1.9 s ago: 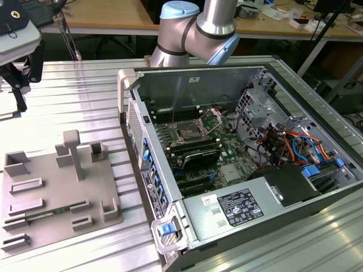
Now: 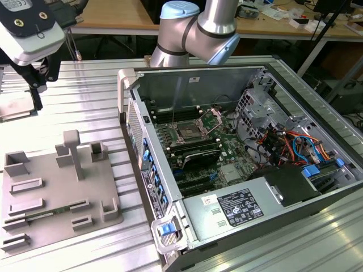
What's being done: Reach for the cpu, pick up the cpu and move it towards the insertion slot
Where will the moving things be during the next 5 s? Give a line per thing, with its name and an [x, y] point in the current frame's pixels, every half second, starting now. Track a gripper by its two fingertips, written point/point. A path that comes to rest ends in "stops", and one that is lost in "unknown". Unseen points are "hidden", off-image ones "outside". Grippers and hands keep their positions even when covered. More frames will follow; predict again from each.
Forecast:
square silver CPU chip: [14, 107] [20, 106] [27, 105] [34, 104] [41, 104] [48, 103] [53, 102] [57, 102] [60, 102] [65, 101] [74, 100]
gripper: [37, 108]/outside [43, 108]/[4, 115] [46, 107]/[8, 115] [53, 107]/[16, 114] [61, 106]/[25, 113] [67, 105]/[31, 112] [73, 105]/[38, 112] [75, 104]/[41, 111] [77, 104]/[42, 111] [82, 103]/[49, 110] [90, 103]/[57, 109]

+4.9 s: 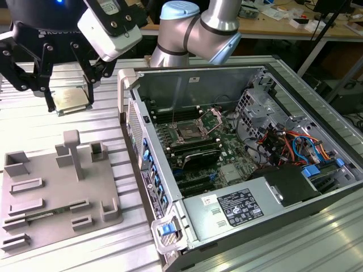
square silver CPU chip: [71, 100] [83, 99] [94, 98] [104, 97] [114, 96] [125, 94] [135, 93] [145, 92] [155, 91] [166, 89] [174, 88]
gripper: [88, 103]/[55, 110] [100, 102]/[69, 108] [111, 101]/[81, 107] [118, 100]/[89, 106] [127, 99]/[99, 105] [142, 98]/[116, 104] [152, 96]/[126, 102] [155, 95]/[130, 100] [166, 93]/[143, 98] [175, 92]/[153, 97] [185, 90]/[164, 95]

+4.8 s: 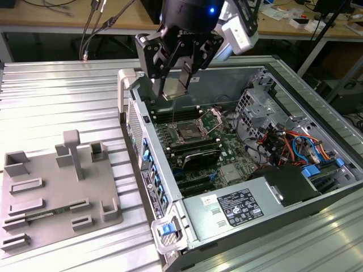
square silver CPU chip: [172, 88] [177, 86] [181, 84] [185, 81] [192, 79] [199, 77] [203, 76] [204, 76] [204, 74] [204, 72] [203, 69]
gripper: [181, 91]/[160, 95] [190, 89]/[169, 94] [189, 86]/[169, 91] [191, 83]/[171, 87] [196, 81]/[177, 85] [205, 79]/[187, 82] [209, 78]/[191, 81] [209, 79]/[191, 81] [209, 78]/[191, 80] [209, 75]/[192, 77] [209, 72]/[191, 74]

